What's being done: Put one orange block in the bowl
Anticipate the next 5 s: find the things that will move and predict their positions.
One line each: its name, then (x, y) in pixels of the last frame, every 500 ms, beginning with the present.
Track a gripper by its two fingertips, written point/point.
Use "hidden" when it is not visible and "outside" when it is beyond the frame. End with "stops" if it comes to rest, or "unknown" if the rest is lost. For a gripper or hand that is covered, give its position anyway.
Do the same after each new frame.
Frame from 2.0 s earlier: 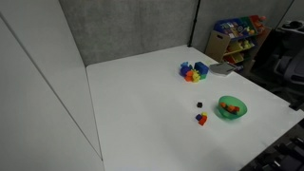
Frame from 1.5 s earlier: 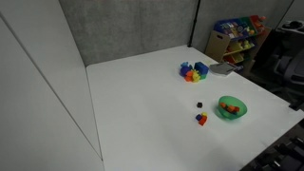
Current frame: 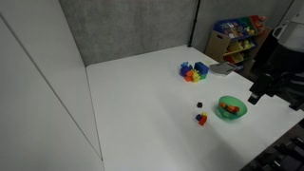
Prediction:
gripper: (270, 96)/(253, 103) (249, 108)/(234, 115) (237, 115)/(224, 123) (228, 115)/(214, 120) (224, 117)/(208, 120) (223, 119)/(207, 121) (221, 119)/(205, 121) (219, 122)/(204, 123) (215, 124)/(200, 124) (212, 125)/(198, 126) (210, 124)/(196, 125)

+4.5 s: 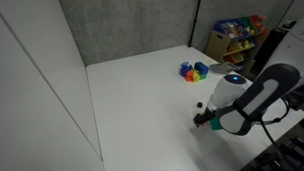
gripper: (212, 125)/(198, 126) (210, 124)/(196, 125) (207, 121)/(194, 124) (204, 120)/(192, 123) (202, 120)/(191, 126) (202, 119)/(193, 127) (204, 119)/(196, 127) (205, 119)/(198, 128) (206, 120)/(198, 129) (204, 123)/(199, 129) (203, 124)/(201, 127)

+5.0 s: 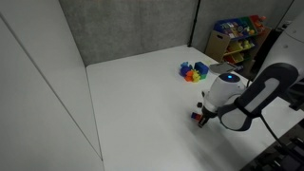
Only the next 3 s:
orange block: (202, 123) (203, 114) (216, 104) (226, 106) (230, 109) stops
gripper: (203, 124)/(201, 127) (205, 115)/(202, 118) (219, 103)/(216, 105) (236, 96)/(229, 100) (250, 91)/(236, 96) (265, 83)/(249, 89) (275, 73)/(257, 77)

